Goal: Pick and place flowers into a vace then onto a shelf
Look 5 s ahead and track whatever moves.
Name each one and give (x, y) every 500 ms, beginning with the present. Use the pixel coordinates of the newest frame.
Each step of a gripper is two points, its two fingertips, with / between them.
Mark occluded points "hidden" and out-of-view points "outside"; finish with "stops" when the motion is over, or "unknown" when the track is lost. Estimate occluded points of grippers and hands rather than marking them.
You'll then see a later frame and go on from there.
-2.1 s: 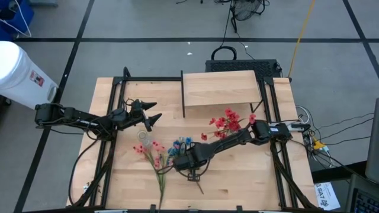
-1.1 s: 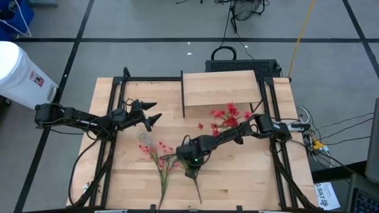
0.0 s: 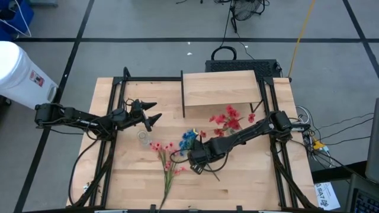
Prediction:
blue flower sprig: (195, 149) (194, 149) (195, 146) (186, 141) (177, 137) (191, 137) (220, 140) (240, 113) (265, 80) (263, 82) (257, 88)
pink flower sprig: (166, 167) (166, 167) (166, 167) (171, 166) (176, 165) (179, 164) stops
red flower sprig: (229, 122) (228, 115) (228, 120) (229, 123) (231, 126) (231, 128) stops
robot's right gripper: (197, 161)/(201, 155) (197, 163)/(204, 155) (200, 157)/(201, 156) (191, 156)/(191, 156) (188, 149)/(188, 149) (187, 149)/(187, 149) (216, 153)/(216, 153) (240, 110)/(240, 110) (267, 80)/(267, 80) (256, 92)/(256, 92) (250, 101)/(250, 101)

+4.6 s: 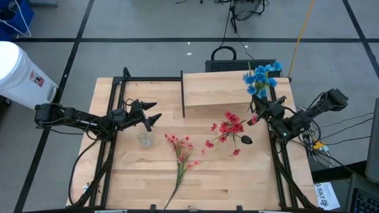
blue flower sprig: (261, 83) (256, 89) (250, 95) (243, 101) (238, 104) stops
red flower sprig: (229, 130) (229, 130) (229, 130) (227, 123) (227, 116) (226, 112) stops
robot's right gripper: (255, 93)/(255, 93) (249, 102)/(249, 102) (245, 107)/(245, 107) (240, 111)/(240, 111) (237, 115)/(237, 115) (235, 118)/(235, 118) (234, 119)/(235, 118) (233, 119)/(237, 115) (233, 119)/(239, 113) (237, 126)/(243, 119) (249, 142)/(247, 133)

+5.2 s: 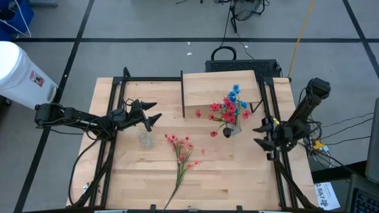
robot's left gripper: (157, 103)/(163, 113) (157, 103)/(163, 114) (157, 103)/(163, 114) (157, 103)/(163, 114) (157, 103)/(163, 114) (158, 103)/(162, 112) (159, 101)/(162, 110) (172, 101)/(180, 108) (177, 127)/(185, 132) (178, 148)/(187, 154) (175, 161)/(186, 168)
robot's right gripper: (254, 139)/(253, 131) (260, 130)/(259, 122) (259, 133)/(258, 125) stops

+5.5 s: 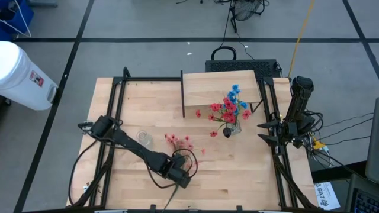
pink flower sprig: (182, 162) (182, 162) (179, 160) (187, 152) (187, 133) (169, 117) (149, 116) (136, 115) (131, 111) stops
robot's left gripper: (174, 171)/(185, 178) (174, 169)/(184, 178) (175, 167)/(180, 171) (180, 163)/(180, 163) (180, 146)/(180, 146) (172, 130)/(172, 130) (158, 127)/(158, 128) (152, 123)/(152, 123) (148, 121)/(148, 122) stops

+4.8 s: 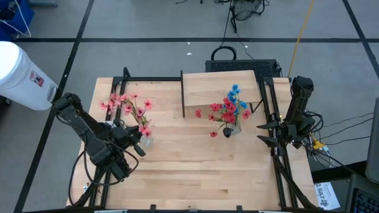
pink flower sprig: (131, 113) (132, 116) (132, 118) (141, 112) (158, 113) (162, 114) (166, 115) stops
robot's left gripper: (147, 123)/(148, 123) (149, 126)/(149, 126) (150, 130)/(150, 130) (151, 131)/(152, 132) (150, 130)/(154, 134) (148, 129)/(154, 136) (149, 131)/(155, 139) (150, 131)/(157, 140) (137, 121)/(144, 132) (135, 119)/(140, 131) (133, 115)/(139, 127)

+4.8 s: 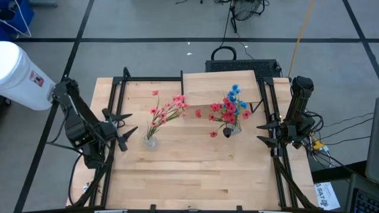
robot's left gripper: (133, 114)/(139, 126) (133, 115)/(139, 126) (131, 112)/(138, 123) (130, 111)/(137, 123) (131, 107)/(138, 118) (131, 105)/(139, 115) stops

